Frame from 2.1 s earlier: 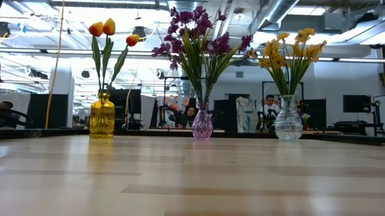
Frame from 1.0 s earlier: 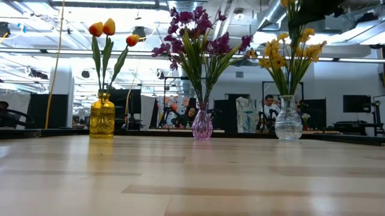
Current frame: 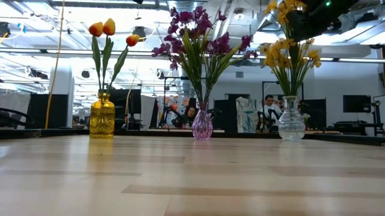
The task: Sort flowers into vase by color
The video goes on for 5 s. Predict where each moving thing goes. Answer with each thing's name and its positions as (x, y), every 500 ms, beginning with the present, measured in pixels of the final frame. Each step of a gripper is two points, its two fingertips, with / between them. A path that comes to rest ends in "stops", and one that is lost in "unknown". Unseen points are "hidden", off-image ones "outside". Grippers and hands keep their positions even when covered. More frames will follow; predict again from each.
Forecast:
yellow flower bunch: (292, 44) (290, 56) (289, 62) (290, 65) (291, 66) (291, 64) (291, 63) (291, 63) (293, 64) (296, 65) (297, 65)
clear glass vase: (292, 121) (297, 120) (300, 120) stops
robot's left gripper: outside outside outside outside outside outside outside (103, 12)/(103, 12) (98, 30)/(98, 30) stops
robot's right gripper: (288, 43)/(290, 43) (288, 59)/(290, 58) (285, 66)/(288, 65) (284, 68)/(288, 67) (287, 70)/(294, 68) (290, 67)/(296, 66) (291, 65)/(298, 64) (292, 67)/(301, 66) (307, 64)/(312, 64) (319, 54)/(323, 56) (326, 36)/(329, 43)

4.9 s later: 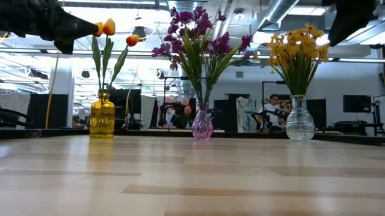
robot's left gripper: (98, 30)/(98, 30) (103, 36)/(103, 36) (106, 48)/(106, 48) (106, 52)/(106, 52) (106, 54)/(106, 54) (105, 64)/(105, 64) (106, 70)/(106, 70) (108, 73)/(108, 73) (106, 75)/(106, 75) stops
robot's right gripper: (330, 42)/(334, 47) (295, 18)/(293, 29) (300, 32)/(295, 44) (309, 30)/(300, 45) (300, 48)/(295, 59) (300, 59)/(295, 68) stops

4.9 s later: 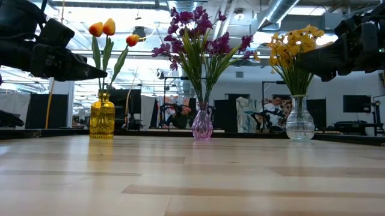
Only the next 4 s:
robot's left gripper: (106, 77)/(106, 77) (106, 77)/(106, 77) (106, 77)/(106, 77) (106, 76)/(106, 76) (106, 76)/(106, 76) (104, 58)/(104, 58) stops

